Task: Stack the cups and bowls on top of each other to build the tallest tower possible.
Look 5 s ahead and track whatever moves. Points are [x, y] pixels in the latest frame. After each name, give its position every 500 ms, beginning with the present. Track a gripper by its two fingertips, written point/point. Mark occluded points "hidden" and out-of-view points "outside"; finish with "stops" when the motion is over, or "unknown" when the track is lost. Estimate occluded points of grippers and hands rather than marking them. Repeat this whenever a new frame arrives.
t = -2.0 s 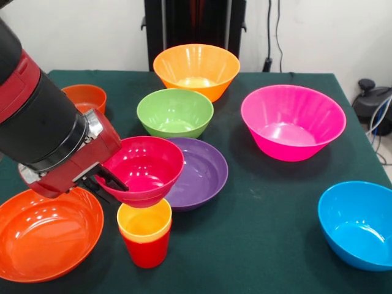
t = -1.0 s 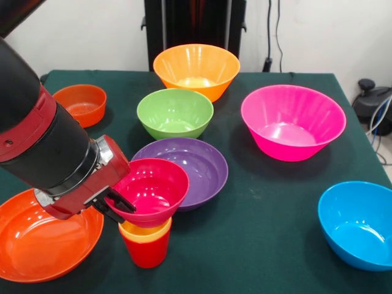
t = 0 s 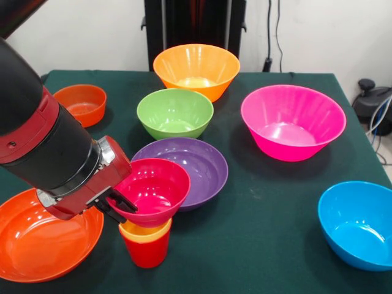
small crimson bowl: [148, 192] [147, 192] [145, 194] [145, 194] [144, 198] stops
gripper: [131, 215]/[131, 215] [131, 215]/[131, 215] [128, 216]/[128, 216] [128, 216]/[128, 216] [136, 210]/[119, 222] [139, 208]/[115, 225] [137, 206]/[113, 223] [124, 190]/[97, 208] [97, 161]/[67, 179] [62, 118]/[33, 134] [61, 61]/[35, 76]

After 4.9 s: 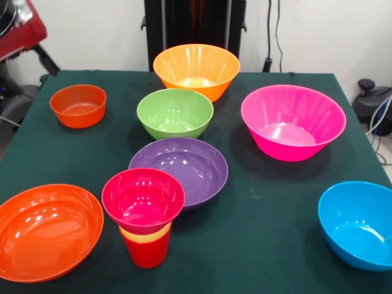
gripper: [54, 77]/[28, 92] [88, 47]/[62, 59] [136, 55]/[110, 55] [129, 54]/[105, 48] [99, 60]/[76, 52] [92, 64]/[70, 56] [108, 74]/[88, 66] [116, 86]/[99, 78] [117, 92]/[100, 85] stops

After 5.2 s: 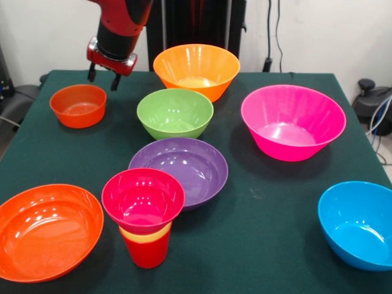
small translucent orange bowl: [78, 106] [78, 106] [78, 106] [81, 103] [86, 101] stops
gripper: [111, 89]/[95, 83] [98, 86]/[81, 78] [96, 89]/[79, 81] [104, 98]/[87, 91] [107, 101]/[90, 94] [106, 101]/[89, 94] [93, 91]/[75, 83] [87, 86]/[69, 78] [105, 96]/[86, 88] [111, 99]/[92, 92] [117, 102]/[98, 96]

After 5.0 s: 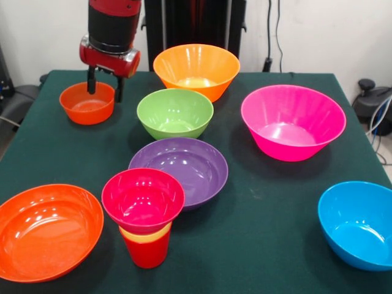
small translucent orange bowl: [88, 103] [88, 103] [88, 103] [88, 103] [81, 99] [76, 97] [70, 86] [70, 61] [76, 48] [84, 73] [93, 102]
gripper: [115, 101]/[96, 95] [123, 106]/[104, 100] [122, 105]/[104, 99] [119, 104]/[103, 98] [110, 107]/[110, 107] [104, 109]/[104, 109] [95, 100]/[95, 100] [100, 77]/[100, 77] [109, 65]/[109, 65] [123, 87]/[123, 87] [140, 117]/[140, 117]

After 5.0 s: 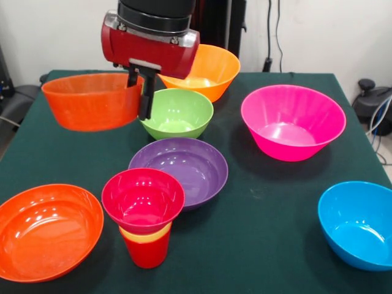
small translucent orange bowl: [93, 102] [108, 126] [125, 164] [132, 181] [132, 179] [135, 173] [143, 169] [168, 164] [168, 157] [160, 155] [152, 155]
gripper: [140, 117]/[140, 117] [158, 137]/[158, 137] [174, 171]/[174, 171] [182, 187]/[182, 187] [182, 184]/[182, 184] [184, 179]/[184, 179] [194, 175]/[194, 175] [215, 169]/[215, 169] [214, 163]/[214, 163] [205, 163]/[205, 163] [202, 163]/[202, 163]

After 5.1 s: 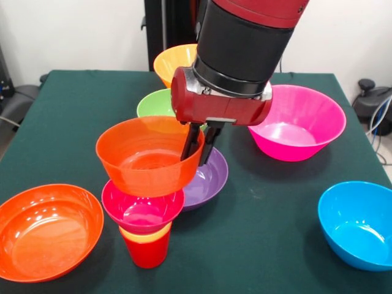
small translucent orange bowl: [151, 156] [130, 163] [124, 166] [132, 176] [141, 186] [141, 186] [136, 185] [126, 181] stops
gripper: [199, 164]/[199, 164] [180, 172]/[180, 172] [172, 175]/[172, 175] [177, 184]/[177, 184] [183, 191]/[183, 191] [183, 191]/[183, 191] [178, 190]/[178, 190] [167, 187]/[167, 187] [164, 186]/[164, 186] [164, 186]/[164, 186] [170, 186]/[170, 186]

